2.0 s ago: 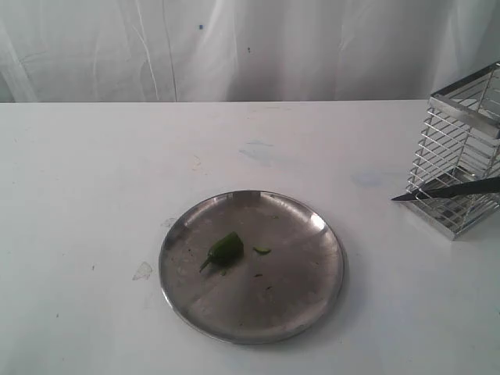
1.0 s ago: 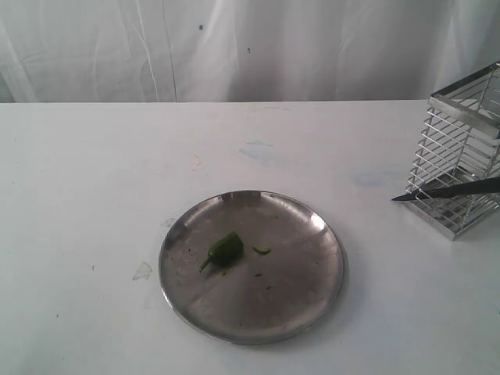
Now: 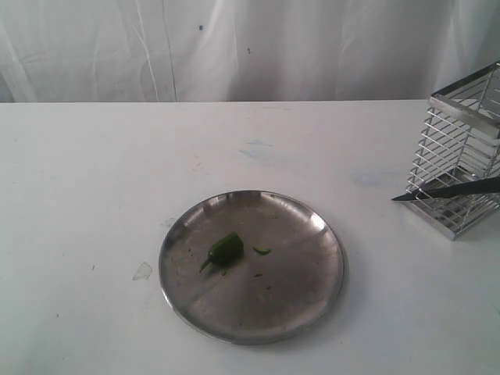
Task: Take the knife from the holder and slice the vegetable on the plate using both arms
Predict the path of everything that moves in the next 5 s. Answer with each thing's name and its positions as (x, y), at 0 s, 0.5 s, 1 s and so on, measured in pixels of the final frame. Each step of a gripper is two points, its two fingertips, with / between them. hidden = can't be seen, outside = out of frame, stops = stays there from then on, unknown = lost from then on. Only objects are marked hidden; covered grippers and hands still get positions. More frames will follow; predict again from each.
black knife: (465, 188) (465, 188) (465, 188) (465, 188) (465, 188) (466, 189) (467, 186) (470, 180) (470, 167) (473, 150) (471, 107)
wire knife holder: (461, 152) (461, 152) (461, 152) (461, 152) (461, 152) (462, 152) (465, 153) (470, 153) (469, 149) (463, 143) (461, 142)
robot's right gripper: outside outside outside outside (487, 177)/outside (488, 182)/outside (487, 180)/outside (498, 167)/outside outside outside outside

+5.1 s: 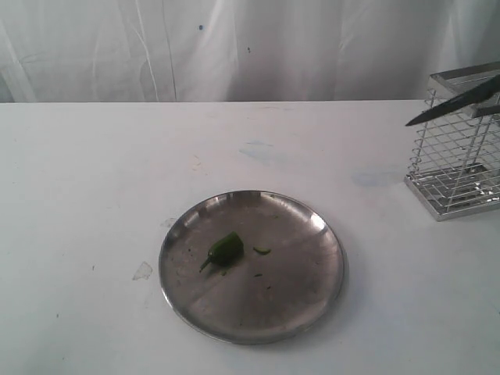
black knife: (470, 98) (395, 82) (365, 223) (358, 240) (345, 251) (342, 261) (343, 268) (336, 268) (326, 266) stops
green pepper: (225, 249) (225, 249) (225, 249) (225, 249) (225, 249) (225, 249) (225, 249) (224, 248) (215, 244) (205, 242) (207, 243)
small curved pepper slice: (262, 251) (262, 251) (262, 251) (262, 251) (261, 251) (261, 251) (259, 254) (250, 255) (241, 243) (243, 230) (245, 226)
robot's right gripper: outside (470, 64)/(473, 80) (421, 218)/(424, 230) (411, 239)/(415, 251) (390, 246)/(393, 259) (390, 255)/(400, 282) (392, 257)/(409, 296) (393, 248)/(411, 283) (370, 260)/(394, 291) (372, 230)/(397, 255) (361, 263)/(383, 256)

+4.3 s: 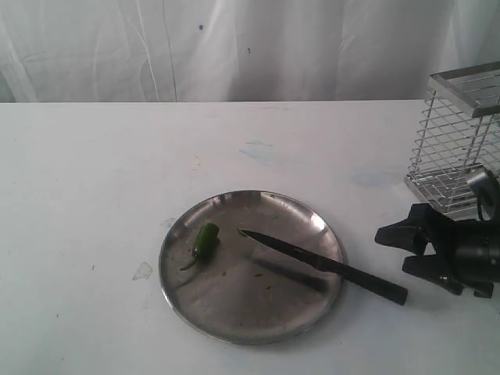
black knife: (326, 264) (326, 263) (326, 262) (327, 262) (327, 262) (327, 262) (327, 262) (330, 261) (333, 261) (332, 262) (320, 236)
small curved pepper slice: (242, 232) (244, 228) (246, 224) (247, 222) (247, 222) (247, 222) (248, 221) (254, 216) (259, 211) hidden (191, 273)
robot's right gripper: (372, 235)/(396, 264) (370, 224)/(396, 237) (354, 251)/(378, 237) (341, 249)/(363, 236) (304, 179)/(319, 187) (336, 213)/(355, 216) (330, 250)/(347, 253) (354, 281)/(363, 273) (349, 289)/(355, 282) (344, 298)/(346, 296) (338, 262)/(341, 260)

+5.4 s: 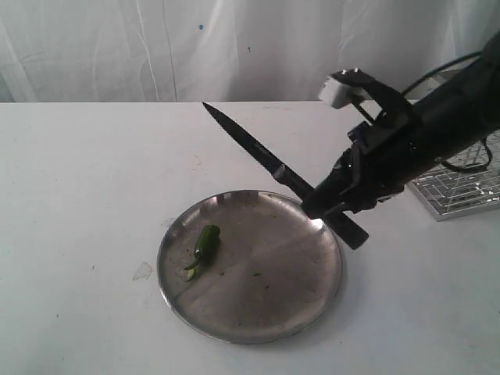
black knife: (286, 176) (291, 184) (285, 191) (278, 198) (272, 205) (297, 210) (322, 215) (333, 214) (334, 212) (332, 208) (331, 204)
green pepper: (206, 244) (206, 244) (206, 244) (206, 244) (206, 244) (206, 244) (206, 244) (206, 244) (211, 241) (223, 239) (231, 237)
robot's left gripper: outside outside outside outside outside outside (146, 238)/(149, 240) (177, 236)/(211, 266) (192, 243)/(215, 262) (201, 224)/(214, 243) (214, 237)/(225, 256)
robot's right gripper: (305, 211)/(310, 205) (303, 216)/(311, 211) (285, 242)/(293, 237) (284, 239)/(292, 234) (280, 236)/(288, 231) (281, 239)/(289, 235) (309, 243)/(318, 238) (340, 240)/(350, 235) (340, 240)/(350, 236) (337, 236)/(348, 232) (336, 233)/(346, 229)

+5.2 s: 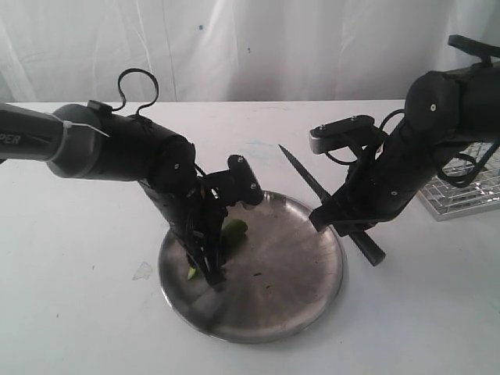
black knife: (331, 203) (289, 230) (290, 238) (290, 241) (291, 244) (290, 246) (285, 249) stops
robot's left gripper: (208, 231)/(226, 263) (189, 165)/(192, 167) (207, 192)/(210, 194) (186, 159)/(189, 160) (189, 177)/(191, 178) (215, 181)/(218, 182) (225, 173)/(227, 174) (224, 189)/(226, 190) (224, 189)/(226, 190) (226, 191)/(229, 192) (228, 193)/(230, 194)
robot's right gripper: (336, 233)/(346, 229) (301, 259)/(310, 252) (300, 267)/(309, 260) (302, 269)/(311, 262) (301, 273)/(311, 266) (301, 275)/(310, 268) (296, 279)/(304, 271) stops

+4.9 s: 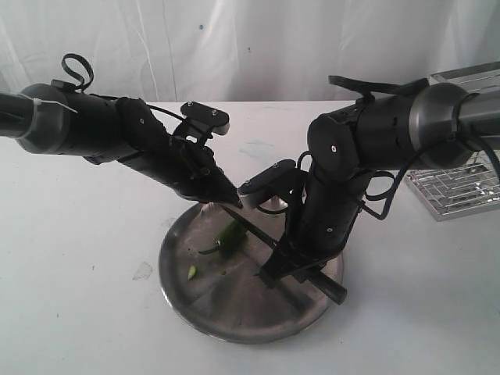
black knife: (282, 250) (282, 251) (282, 251) (282, 253) (281, 255) (281, 255) (281, 257) (285, 261) (298, 258) (298, 239) (298, 221)
pale green pepper slice: hidden hidden hidden hidden hidden hidden hidden hidden (254, 231) (260, 229) (266, 228)
robot's left gripper: (228, 192)/(230, 193) (228, 200)/(230, 201) (225, 217)/(227, 218) (226, 189)/(228, 190) (229, 203)/(231, 204) (232, 205)/(234, 205) (240, 215)/(242, 215) (240, 216)/(242, 217) (242, 212)/(244, 212) (240, 181)/(243, 182) (185, 181)/(187, 182)
robot's right gripper: (296, 279)/(304, 271) (295, 278)/(304, 270) (296, 279)/(305, 271) (295, 278)/(305, 271) (296, 285)/(305, 277) (296, 285)/(305, 277) (296, 285)/(305, 277) (299, 292)/(308, 284) (319, 289)/(327, 280) (317, 281)/(326, 273) (319, 251)/(329, 243)

